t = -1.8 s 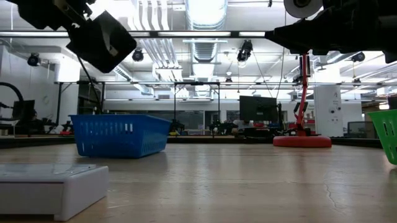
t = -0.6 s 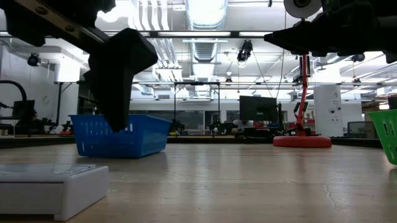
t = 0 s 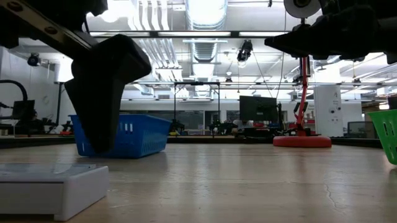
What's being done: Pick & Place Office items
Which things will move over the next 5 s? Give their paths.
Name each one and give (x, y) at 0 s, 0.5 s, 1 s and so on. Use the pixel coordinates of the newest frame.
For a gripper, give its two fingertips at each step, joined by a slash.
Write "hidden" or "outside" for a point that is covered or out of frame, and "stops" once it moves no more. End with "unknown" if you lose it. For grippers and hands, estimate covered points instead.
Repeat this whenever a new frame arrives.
small white rectangular box: (41, 190) (41, 190) (41, 190) (44, 188) (50, 185) (53, 182) (46, 180) (39, 178) (88, 106) (133, 38) (134, 44)
robot's left gripper: (104, 149)/outside (93, 179)/outside (85, 190)/outside (82, 191)/outside (73, 193)/(14, 212) (71, 193)/(16, 212) (66, 195)/(6, 215) (70, 183)/(10, 200) (128, 119)/(90, 115) (149, 38)/(132, 27) (142, 48)/(129, 42)

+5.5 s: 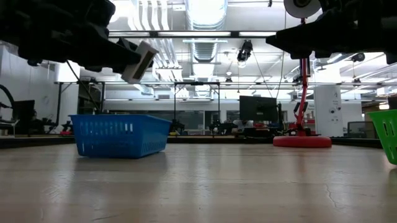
small white rectangular box: (140, 63) (138, 79) (136, 96) (135, 114) (127, 123) (122, 134) (120, 141) (120, 144) stops
robot's left gripper: (149, 62)/(138, 59) (145, 87)/(135, 86) (145, 95)/(137, 95) (145, 111)/(139, 111) (138, 115)/(131, 115) (134, 132)/(126, 132) (138, 132)/(127, 133) (147, 124)/(133, 123) (156, 86)/(142, 81) (132, 38)/(113, 28) (105, 13)/outside
robot's right gripper: (274, 37)/(266, 41) (276, 33)/(267, 38) (274, 30)/(265, 35) (274, 31)/(265, 36) (274, 31)/(265, 37) (274, 31)/(265, 37) (272, 35)/(265, 40) (272, 35)/(265, 40) (272, 33)/(265, 38) (288, 11)/(277, 20) outside/(298, 1)

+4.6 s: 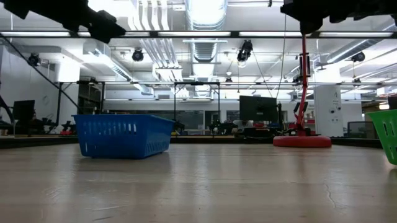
robot's left gripper: (126, 35)/(106, 24) (100, 10)/outside (88, 13)/outside (88, 27)/(65, 12) (96, 39)/(79, 26) (99, 49)/(86, 38) (99, 49)/(85, 37) (98, 51)/(85, 38) (102, 56)/(90, 42) (102, 71)/(97, 56) (109, 50)/(100, 34)
robot's right gripper: outside/(281, 10) outside/(302, 1) outside/(316, 10) (330, 20)/(318, 30) (324, 44)/(314, 51) (324, 46)/(314, 53) (324, 48)/(313, 54) (323, 48)/(313, 55) (323, 48)/(313, 56) (319, 50)/(311, 57) (320, 50)/(311, 57)

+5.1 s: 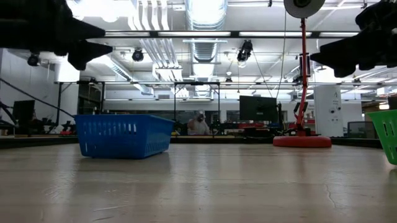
small white rectangular box: (120, 144) (120, 144) (120, 144) (120, 144) (121, 145) (123, 145) (125, 146) (127, 146) (131, 144) (152, 116) (179, 88)
robot's left gripper: (112, 49)/(104, 34) (142, 61)/(144, 59) (143, 92)/(138, 98) (144, 116)/(137, 116) (145, 131)/(138, 129) (145, 133)/(136, 131) (139, 140)/(131, 140) (132, 147)/(127, 148) (133, 145)/(128, 147) (149, 117)/(147, 117) (178, 96)/(177, 95)
robot's right gripper: (319, 51)/(311, 58) (312, 56)/(308, 63) (312, 69)/(306, 75) stops

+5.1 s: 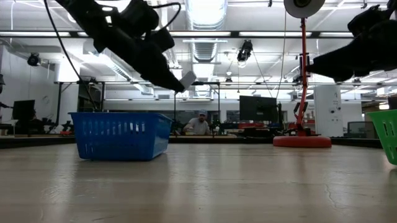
small white rectangular box: (185, 82) (201, 66) (216, 50) (228, 38) (233, 33) (239, 27) (259, 30) (290, 40) (308, 46) hidden (247, 42)
robot's left gripper: (182, 91)/(182, 90) (199, 61)/(197, 58) (217, 50)/(214, 47) (231, 54)/(228, 50) (233, 52)/(230, 49) (239, 41)/(234, 37) (250, 55)/(246, 52) (278, 67)/(272, 64) (312, 51)/(303, 49) (335, 11)/(330, 3) (246, 55)/(247, 53)
robot's right gripper: (313, 63)/(305, 70) (309, 45)/(303, 50) (304, 51)/(302, 53) (304, 54)/(302, 56) (304, 54)/(302, 56) (304, 55)/(302, 56) (304, 54)/(302, 56) (303, 57)/(302, 58) (303, 57)/(302, 58) (308, 59)/(302, 63) (310, 42)/(301, 51)

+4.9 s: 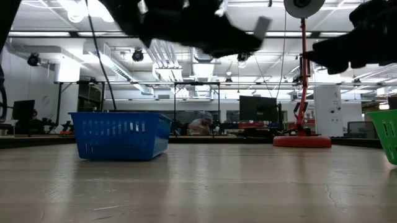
small white rectangular box: (259, 34) (230, 52) (227, 51) (226, 49) (226, 48) (226, 48) (226, 48) (226, 48) (230, 47) (253, 43) (276, 38)
robot's left gripper: (262, 45)/(263, 42) (227, 62)/(228, 60) (226, 62)/(227, 60) (226, 60)/(227, 57) (227, 59)/(227, 56) (227, 58)/(228, 56) (227, 59)/(227, 56) (227, 59)/(227, 56) (224, 60)/(225, 56) (203, 65)/(198, 60) (187, 74)/(180, 71)
robot's right gripper: (311, 50)/(302, 57) (282, 41)/(277, 48) (243, 43)/(239, 50) (230, 39)/(225, 48) (228, 33)/(223, 42) (219, 42)/(215, 50) (217, 42)/(215, 47) (218, 40)/(215, 45) (219, 39)/(215, 44) (222, 36)/(217, 42) (262, 30)/(253, 37)

